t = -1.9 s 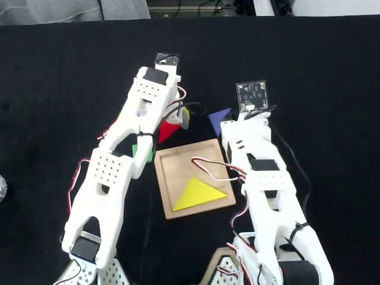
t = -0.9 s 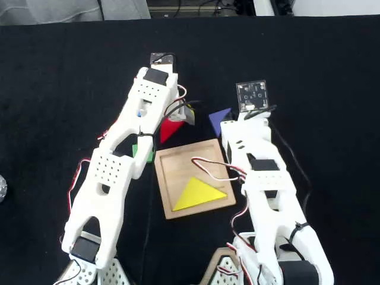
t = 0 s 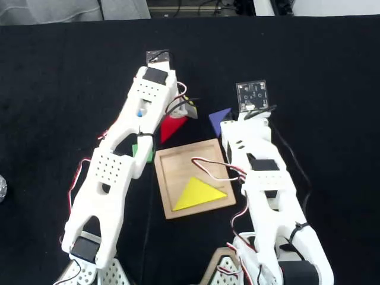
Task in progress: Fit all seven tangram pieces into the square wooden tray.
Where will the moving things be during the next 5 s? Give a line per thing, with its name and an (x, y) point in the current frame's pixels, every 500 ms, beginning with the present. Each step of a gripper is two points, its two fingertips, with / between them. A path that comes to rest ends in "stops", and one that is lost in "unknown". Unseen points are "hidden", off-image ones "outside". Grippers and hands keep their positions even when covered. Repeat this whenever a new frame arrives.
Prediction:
red triangle: (170, 119) (170, 119) (169, 119) (169, 117) (169, 116) (170, 133) (170, 152) (171, 170) (172, 178) stops
left gripper: (159, 120)/(196, 118) (160, 119)/(196, 118) (160, 119)/(189, 120) (160, 116)/(190, 117) (160, 113)/(190, 114) (162, 128)/(192, 132) (163, 145)/(192, 151) (164, 160)/(192, 167) (151, 167)/(183, 170) (116, 167)/(159, 160) (81, 168)/(135, 150)
right gripper: (242, 159)/(251, 159) (242, 159)/(251, 159) (242, 159)/(251, 159) (242, 159)/(251, 159) (242, 159)/(251, 159) (245, 159)/(254, 158) (246, 159)/(255, 158) (246, 159)/(255, 158) (242, 160)/(251, 159) (234, 163)/(242, 161) (225, 166)/(233, 163)

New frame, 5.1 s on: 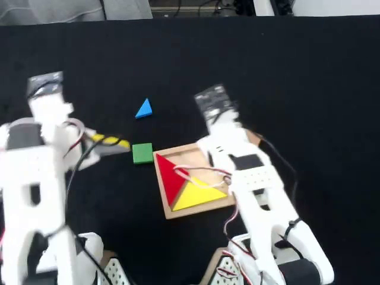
left gripper: (74, 168)/(130, 148) (67, 193)/(95, 177) (66, 198)/(81, 190) (66, 198)/(77, 194) stops
right gripper: (223, 167)/(232, 164) (182, 167)/(190, 162) (170, 167)/(177, 162) (174, 169)/(181, 164) (186, 174)/(193, 169) (189, 177)/(197, 173) (192, 168)/(200, 164) (199, 161)/(206, 156) (200, 158)/(207, 154) (214, 153)/(222, 149) (242, 159)/(252, 156)

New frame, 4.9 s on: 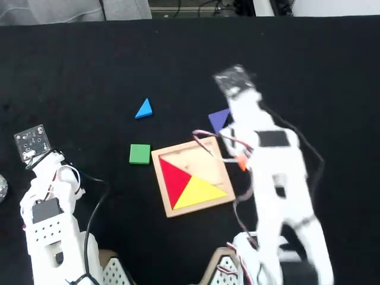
orange parallelogram: (242, 151) (242, 151) (242, 151) (242, 151) (243, 152) (242, 148) (218, 161) (216, 169) (213, 171) (212, 174) (213, 175)
right gripper: (239, 156)/(248, 153) (252, 171)/(266, 169) (234, 151)/(258, 153) (231, 146)/(255, 148) (234, 148)/(250, 149) (233, 146)/(249, 147) (214, 170)/(228, 163) (210, 178)/(224, 170) (208, 180)/(222, 172) (206, 181)/(223, 173) (204, 165)/(220, 159)

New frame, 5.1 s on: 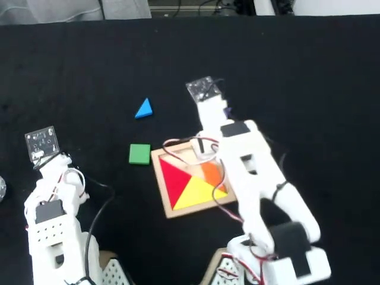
purple triangle: (219, 120) (219, 120) (219, 120) (219, 120) hidden (219, 120) (223, 128) (229, 140) (230, 143) (231, 146) (232, 146)
right gripper: (203, 162)/(220, 156) (195, 170)/(210, 163) (201, 162)/(216, 156) (200, 163)/(214, 157) (211, 150)/(226, 145) (219, 119)/(233, 117) (229, 114)/(240, 116) (238, 129)/(245, 134) (240, 146)/(245, 142) (243, 162)/(245, 151) (239, 158)/(239, 143)

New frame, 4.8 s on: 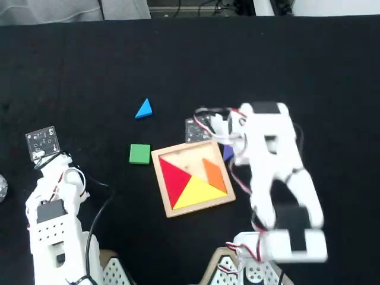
purple triangle: (232, 146) (232, 146) (232, 146) (231, 146) (230, 145) (229, 145) (228, 144) (227, 140) (225, 130) (217, 136) (208, 145)
right gripper: (239, 162)/(241, 148) (239, 152)/(236, 135) (239, 153)/(234, 136) (238, 153)/(233, 136) (236, 152)/(231, 136) (235, 152)/(229, 136) (233, 152)/(227, 136) (230, 147)/(228, 132) (221, 140)/(229, 127) (213, 146)/(223, 134) (205, 156)/(215, 144)

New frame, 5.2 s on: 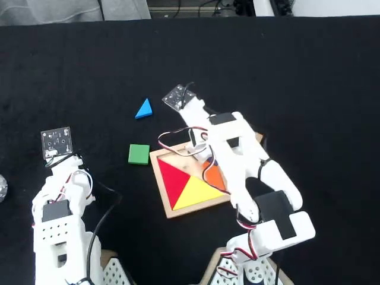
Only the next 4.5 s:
left gripper: (75, 202)/(85, 199) (75, 202)/(85, 199) (75, 202)/(85, 199) (75, 202)/(85, 199) (75, 202)/(85, 199) (75, 202)/(85, 199) (75, 202)/(85, 199) (75, 202)/(85, 199) (76, 200)/(87, 197) (82, 191)/(93, 190)
right gripper: (201, 160)/(212, 148) (201, 162)/(212, 150) (201, 164)/(211, 152) (201, 168)/(211, 156) (201, 172)/(211, 160) (201, 176)/(210, 164) (201, 175)/(210, 164) (201, 174)/(211, 163) (210, 170)/(220, 161) (234, 162)/(246, 157)

